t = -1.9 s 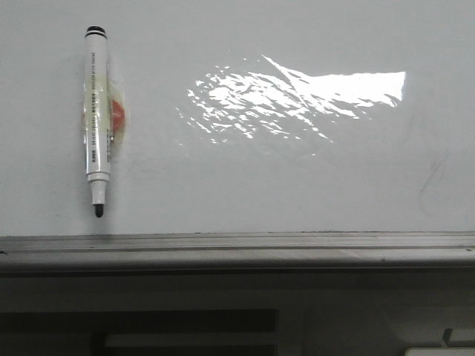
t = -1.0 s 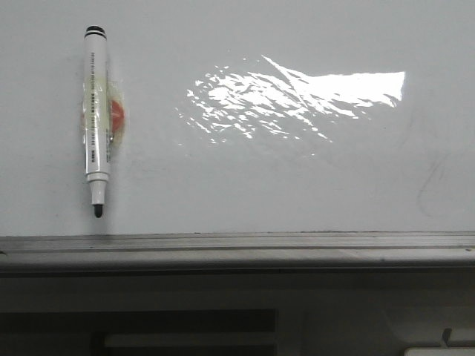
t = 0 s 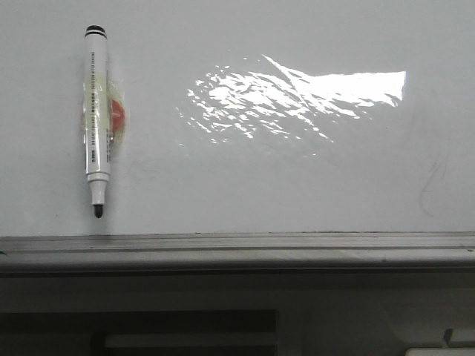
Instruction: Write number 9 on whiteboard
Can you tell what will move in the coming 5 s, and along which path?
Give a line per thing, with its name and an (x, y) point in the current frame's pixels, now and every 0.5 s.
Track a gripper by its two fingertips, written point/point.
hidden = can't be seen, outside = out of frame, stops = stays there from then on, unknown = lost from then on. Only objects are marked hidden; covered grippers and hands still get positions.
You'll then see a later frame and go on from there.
white marker with taped red magnet: (97, 121) (97, 121) (97, 121) (97, 121) (97, 121) (97, 121) (97, 121) (99, 121) (148, 144) (194, 171) (215, 192)
left gripper: outside outside outside outside (3, 108)/(0, 93) (96, 136)/(78, 133) (132, 145)/(111, 142) (130, 161)/(106, 154) (148, 210)/(128, 193) (170, 255)/(150, 226) (183, 278)/(162, 238)
right gripper: outside outside outside outside outside outside outside outside outside (275, 191)/(315, 172) (265, 162)/(298, 153)

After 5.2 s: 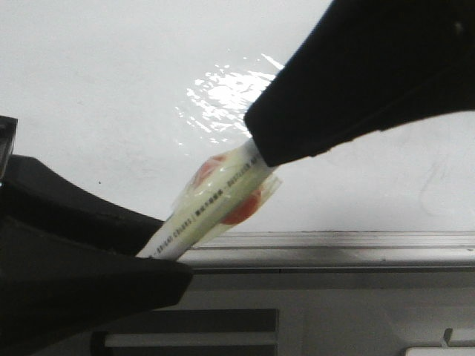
white marker with taped red magnet: (217, 197) (226, 205) (249, 79) (260, 14) (247, 20) (242, 37) (206, 89) (186, 103) (186, 113) (114, 136) (105, 141)
left gripper: (186, 283)/(163, 239) (186, 267)/(161, 208) (93, 137)/(68, 105) outside outside outside (144, 147)/(111, 113) (204, 167)/(167, 127) (197, 167)/(166, 136) (134, 162)/(107, 151) (127, 152)/(99, 148)
right gripper: (258, 142)/(286, 141) (262, 150)/(293, 147) (263, 67)/(291, 71) outside outside outside (235, 15)/(267, 28) (207, 28)/(246, 43) (200, 47)/(242, 62) (181, 48)/(259, 71) (189, 53)/(264, 73)

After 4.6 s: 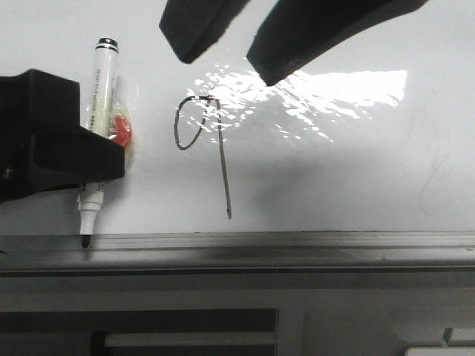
white marker with taped red magnet: (100, 141) (106, 141) (112, 141) stops
left gripper: (122, 161)/(95, 154) (128, 149)/(100, 147) (135, 138)/(105, 141) outside outside outside outside outside outside outside outside
right gripper: (177, 48)/(263, 73) (192, 54)/(264, 73) (208, 60)/(266, 73) outside outside outside outside outside outside outside outside

